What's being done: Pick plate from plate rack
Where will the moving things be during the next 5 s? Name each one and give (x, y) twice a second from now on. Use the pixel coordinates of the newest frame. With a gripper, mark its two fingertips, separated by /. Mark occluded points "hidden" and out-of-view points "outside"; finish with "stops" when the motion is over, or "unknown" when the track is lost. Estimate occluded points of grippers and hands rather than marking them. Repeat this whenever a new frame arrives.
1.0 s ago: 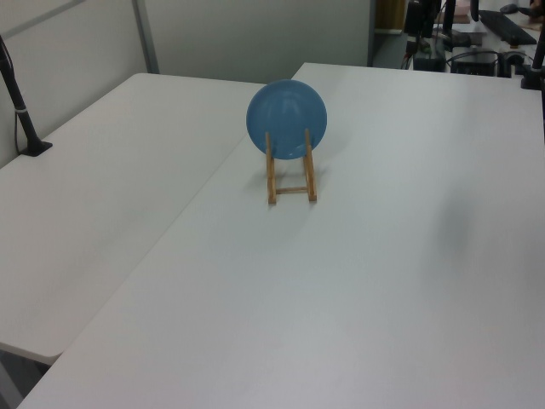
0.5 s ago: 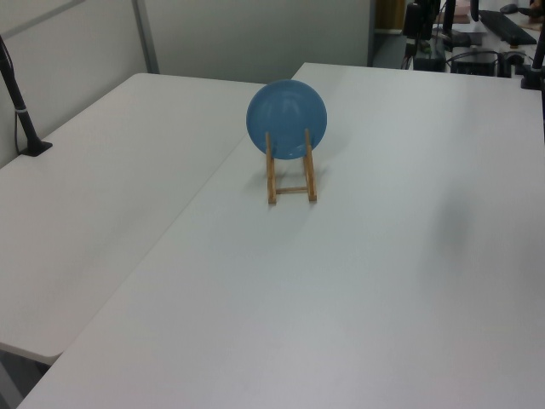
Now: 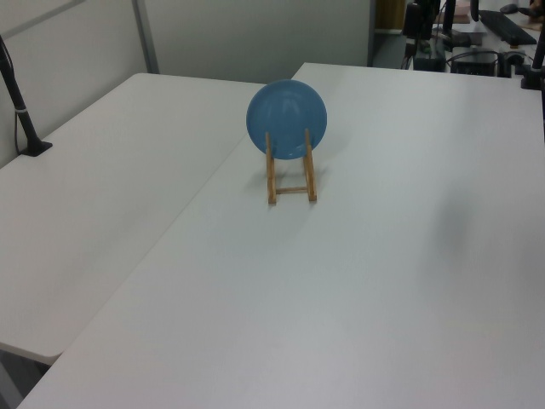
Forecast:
blue plate: (287, 119) (287, 119) (287, 119) (287, 119) (287, 119) (287, 119) (286, 118) (276, 109) (281, 74) (303, 71) (366, 92)
gripper: (424, 39)/(410, 54) (424, 40)/(410, 55) (419, 42)/(412, 58) (366, 29)/(356, 45) (328, 50)/(310, 67) (316, 75)/(296, 94) (310, 85)/(299, 95) (305, 88)/(303, 90) (311, 55)/(309, 57) (331, 50)/(329, 51) (395, 65)/(393, 66)

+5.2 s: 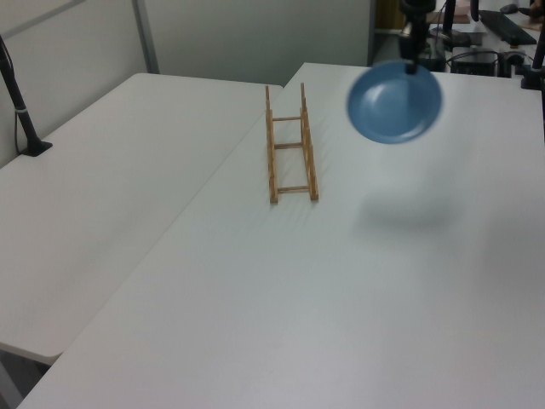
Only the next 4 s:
blue plate: (394, 101) (431, 126) (425, 152) (406, 176) (404, 181) (404, 184) stops
gripper: (415, 74)/(414, 75) (439, 101)/(439, 101) (428, 132)/(428, 132) (414, 152)/(414, 152) (412, 154)/(411, 158) (409, 138)/(404, 145) (415, 72)/(401, 74) (434, 38)/(415, 41) (433, 27)/(419, 39)

